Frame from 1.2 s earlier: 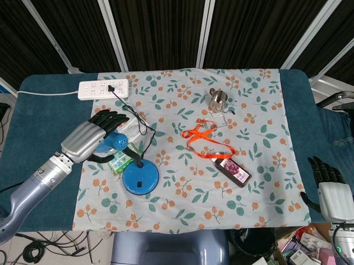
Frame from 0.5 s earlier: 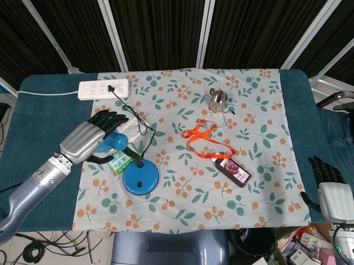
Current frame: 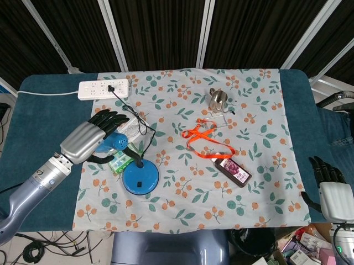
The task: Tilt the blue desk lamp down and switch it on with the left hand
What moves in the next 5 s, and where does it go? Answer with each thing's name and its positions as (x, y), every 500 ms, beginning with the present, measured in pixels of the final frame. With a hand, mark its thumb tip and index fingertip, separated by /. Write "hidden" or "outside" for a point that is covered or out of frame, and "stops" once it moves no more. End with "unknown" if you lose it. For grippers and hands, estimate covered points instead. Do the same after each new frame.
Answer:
left robot hand: (113, 157)/(128, 119) (118, 162)/(133, 122) (122, 188)/(141, 147) (106, 205)/(126, 169) (99, 201)/(115, 173) (103, 196)/(116, 174) (113, 197)/(125, 177) (123, 200)/(135, 182) (127, 201)/(139, 184) stops

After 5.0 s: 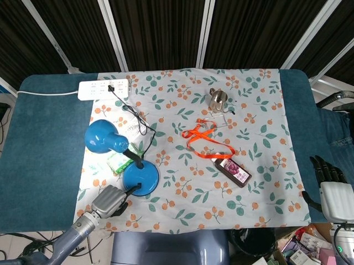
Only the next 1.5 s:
left robot hand: (127, 204)/(140, 186) (126, 203)/(139, 185) (116, 203)/(129, 177) (80, 200)/(93, 170)

